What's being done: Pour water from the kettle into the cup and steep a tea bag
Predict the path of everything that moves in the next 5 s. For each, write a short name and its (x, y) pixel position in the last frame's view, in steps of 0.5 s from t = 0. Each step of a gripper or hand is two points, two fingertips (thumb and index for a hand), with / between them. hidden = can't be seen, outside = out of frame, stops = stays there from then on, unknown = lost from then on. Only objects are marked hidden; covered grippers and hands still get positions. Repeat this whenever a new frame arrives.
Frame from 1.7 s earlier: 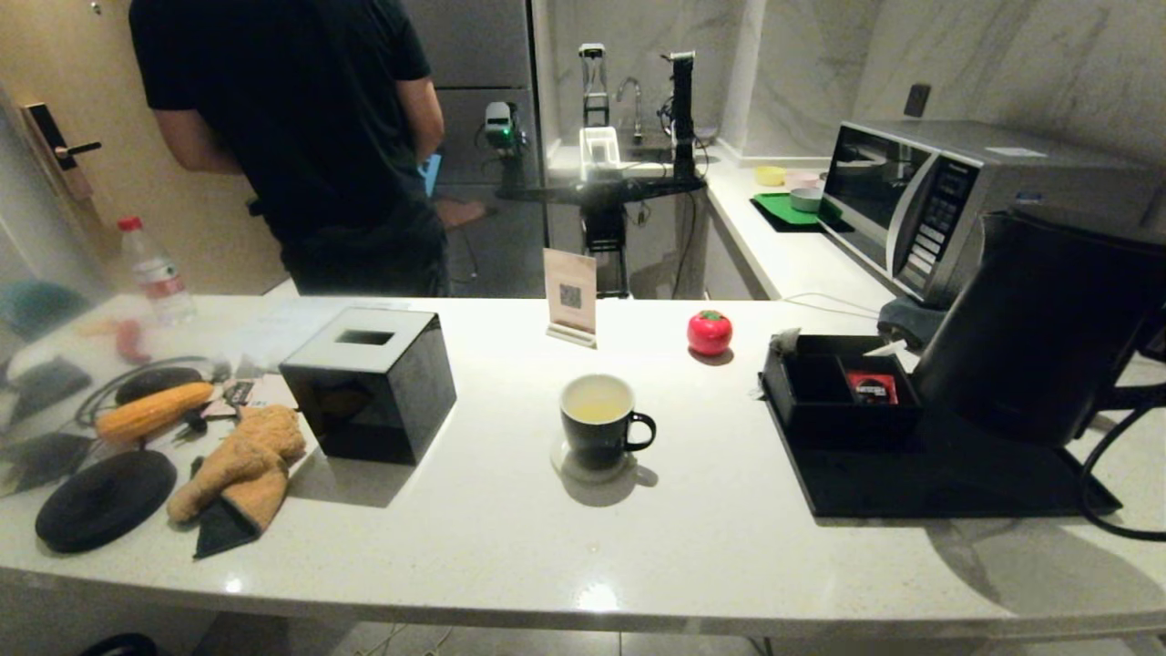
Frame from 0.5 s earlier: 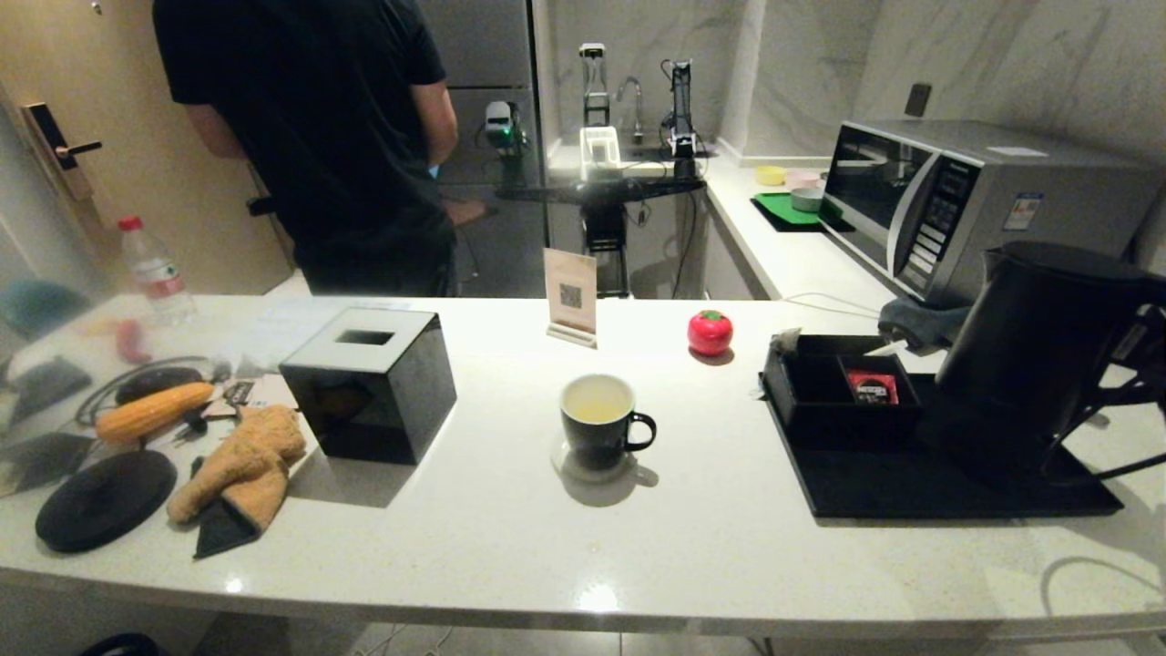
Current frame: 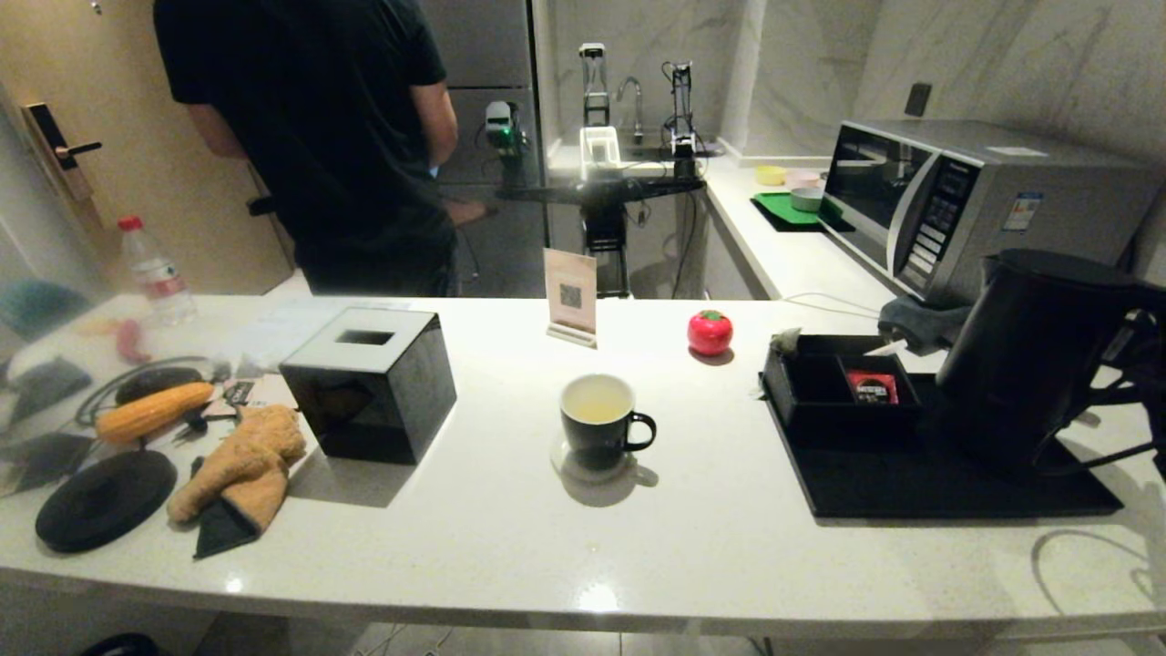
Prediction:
black electric kettle: (1040, 361) (1028, 366) (1023, 367) (1019, 369) stops
robot's right gripper: (1148, 315)/outside (1128, 325)/(1156, 333) (1113, 333)/(1139, 342) (1097, 339)/(1123, 347) (1093, 345)/(1119, 353) (1091, 350)/(1118, 358) (1073, 349)/(1143, 370) (1067, 355)/(1160, 382) (1074, 361)/outside (1087, 375)/outside (1093, 400)/outside

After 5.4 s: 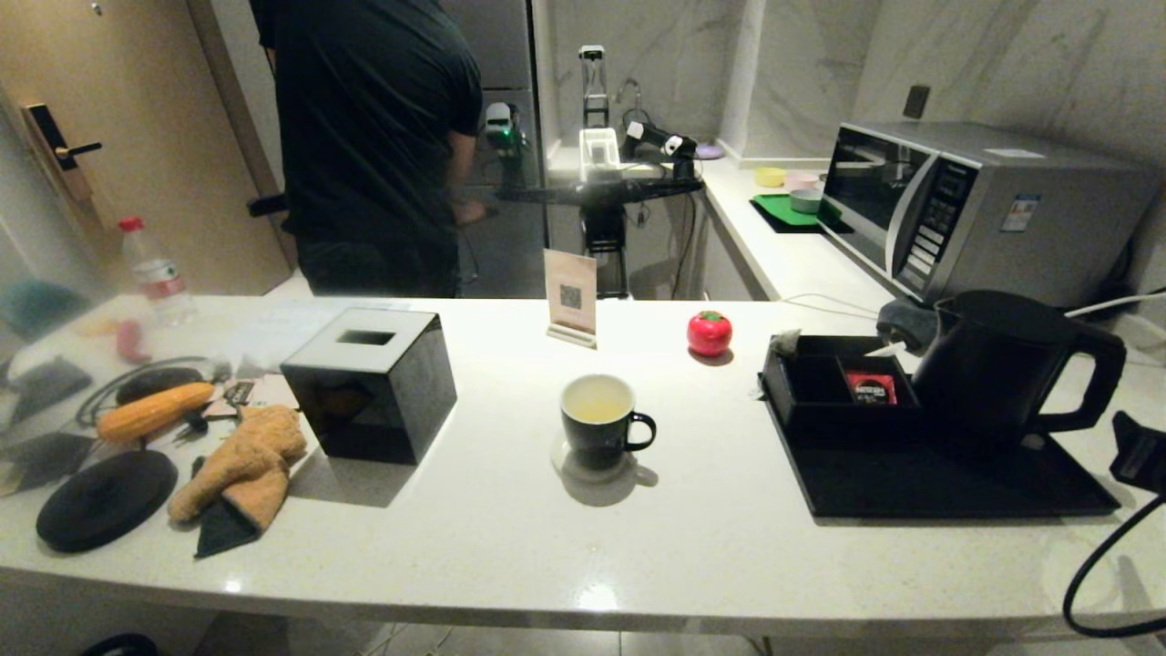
robot's right gripper: (1121, 419)/outside (1158, 459)/(1161, 460) (1155, 477)/(1158, 478) (1134, 491)/(1137, 491) (1065, 470)/(1067, 470) (995, 425)/(997, 424) (935, 359)/(937, 358) (882, 339)/(885, 338) (881, 351)/(883, 351) (867, 363)/(869, 362) (829, 333)/(831, 334)

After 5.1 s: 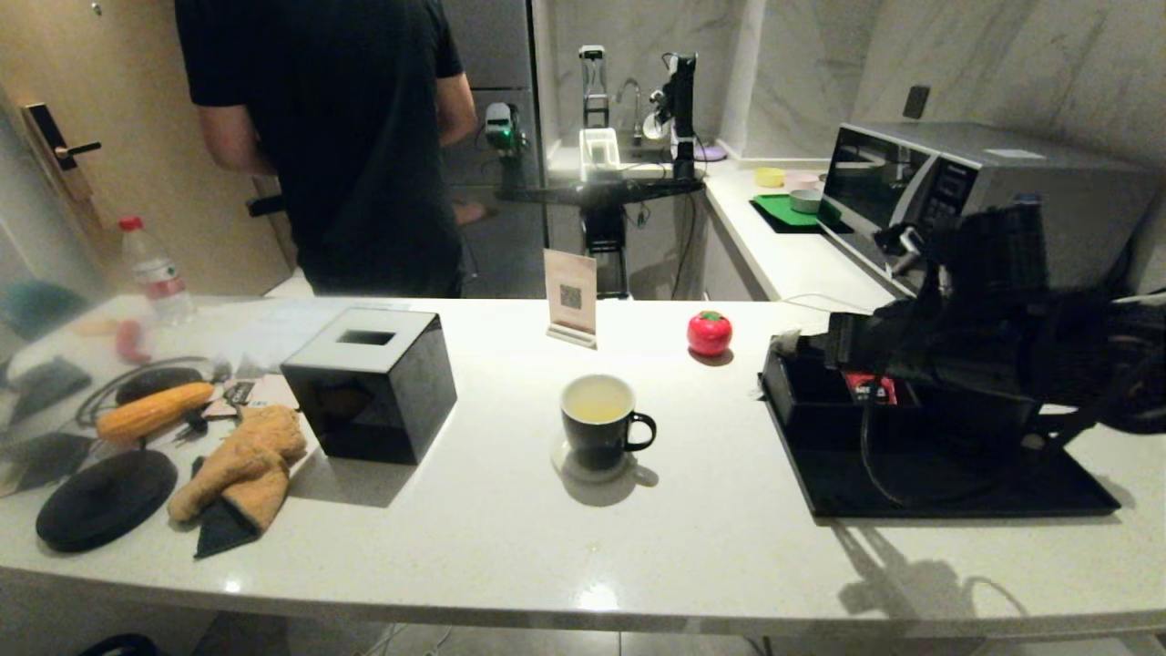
robot's right gripper: (817, 337)/(830, 338) (788, 334)/(842, 342) (769, 323)/(837, 333) (758, 329)/(829, 336) (754, 325)/(826, 331) (755, 324)/(827, 330) (760, 329)/(832, 335) (759, 333)/(831, 339) (758, 335)/(830, 341) (757, 338)/(830, 344) (767, 340)/(811, 344)

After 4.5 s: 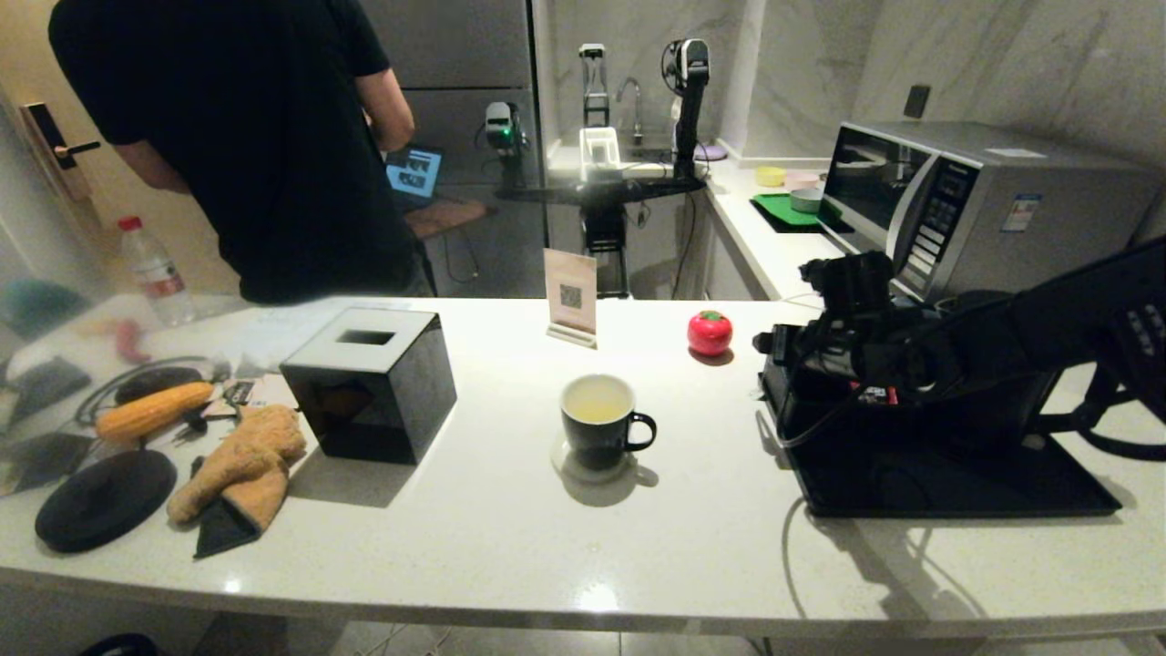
tea bag with green tag: hidden hidden hidden hidden hidden hidden (785, 301) (774, 269) (743, 235) (703, 214) (680, 208)
hand on the right: outside outside (417, 129)/(426, 138) (429, 128)/(440, 135) (441, 134)/(452, 133) (439, 131)/(450, 129) (427, 118)/(439, 121) (414, 106)/(426, 115) outside outside outside
robot's right gripper: (757, 338)/(830, 344) (768, 340)/(809, 344) (784, 340)/(786, 341) (787, 336)/(789, 336) (794, 333)/(796, 333) (792, 319)/(794, 319) (794, 305)/(796, 306) (778, 273)/(780, 273) (748, 233)/(750, 233) (707, 218)/(710, 218) (685, 216)/(687, 216)

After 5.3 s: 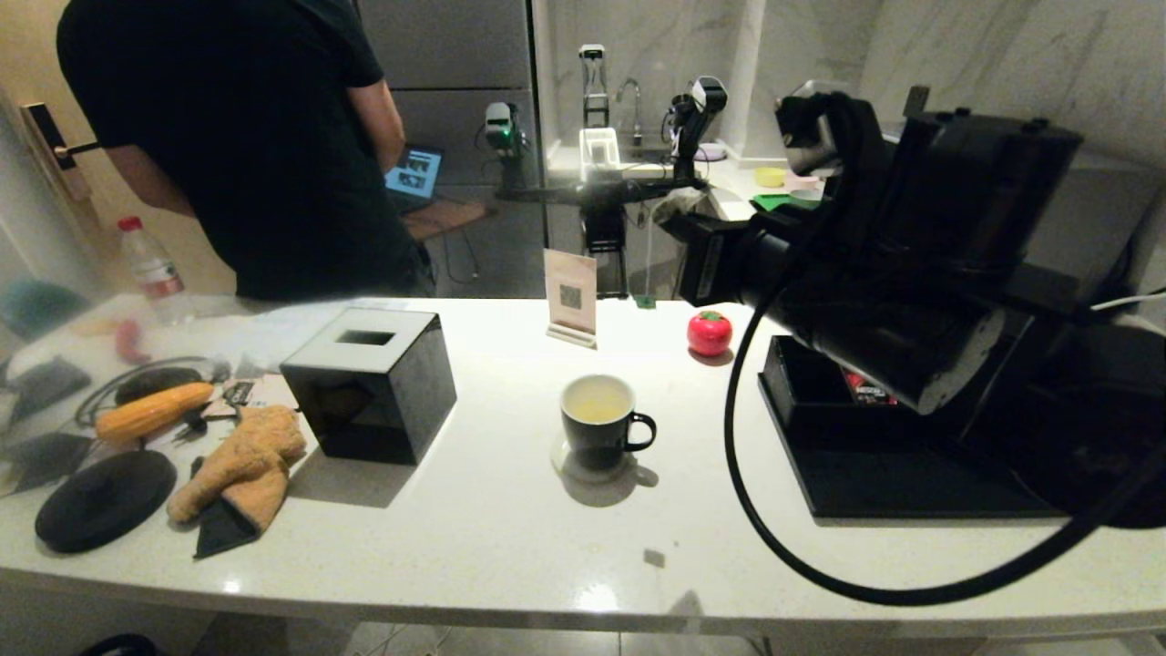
tea bag with green tag: (678, 208) (673, 203) (655, 215) (653, 212) (655, 207) (658, 184) (662, 177) (663, 180) (670, 192) (681, 201) (689, 200)
hand on the left: outside outside outside outside outside outside outside outside (197, 235)/(217, 262) (199, 209)/(219, 231) (204, 197)/(223, 217)
hand on the right: outside outside (432, 264)/(446, 272) (429, 267)/(442, 274) (426, 270)/(437, 277) (425, 267)/(435, 277) (419, 264)/(432, 277) outside (357, 190)/(370, 228) (358, 162)/(323, 181) (352, 148)/(299, 166)
robot's left gripper: outside outside outside outside outside (186, 567)/(188, 569) (357, 400)/(359, 401) (498, 353)/(500, 354) (586, 341)/(594, 345) (603, 322)/(657, 349) (607, 304)/(680, 338)
robot's right gripper: (683, 218)/(686, 217) (674, 214)/(677, 214) (661, 224)/(664, 224) (655, 226)/(658, 226) (657, 217)/(660, 216) (663, 198)/(666, 197) (666, 191)/(670, 190) (667, 193)/(670, 192) (670, 200)/(674, 200) (683, 218)/(687, 218) (691, 212)/(694, 212)

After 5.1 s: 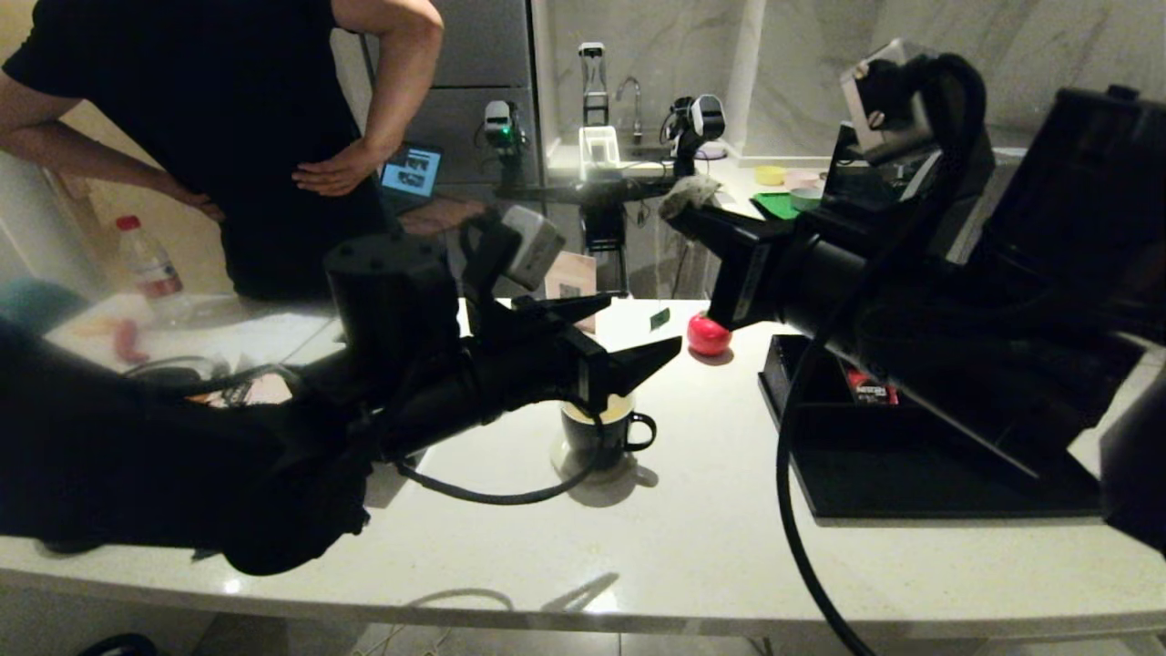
tea bag with green tag: (691, 199) (702, 203) (703, 217) (703, 219) (703, 224) (703, 224) (703, 228) (702, 229) (706, 242) (725, 301) (740, 343)
hand on the right: (350, 148)/(297, 168) (328, 159)/(306, 181) (326, 159)/(304, 182) (330, 164)/(308, 190) (333, 166)/(313, 191) (332, 166)/(312, 191) (333, 166)/(313, 191) (335, 166)/(315, 191) (460, 175)/(470, 185) (497, 139)/(505, 154) (505, 126)/(508, 144)
robot's left gripper: (608, 305)/(683, 339) (614, 302)/(694, 337) (637, 287)/(725, 316) (655, 295)/(746, 329) (668, 299)/(762, 336) (664, 299)/(757, 334) (670, 315)/(723, 336) (691, 318)/(693, 319) stops
robot's right gripper: (694, 213)/(697, 212) (708, 219)/(711, 219) (709, 232)/(712, 232) (709, 236)/(712, 236) (710, 239)/(713, 238) (710, 240)/(713, 240) (708, 242)/(711, 241) (707, 244)/(710, 243) (709, 254)/(712, 253) (730, 311)/(733, 310) (747, 356)/(750, 355)

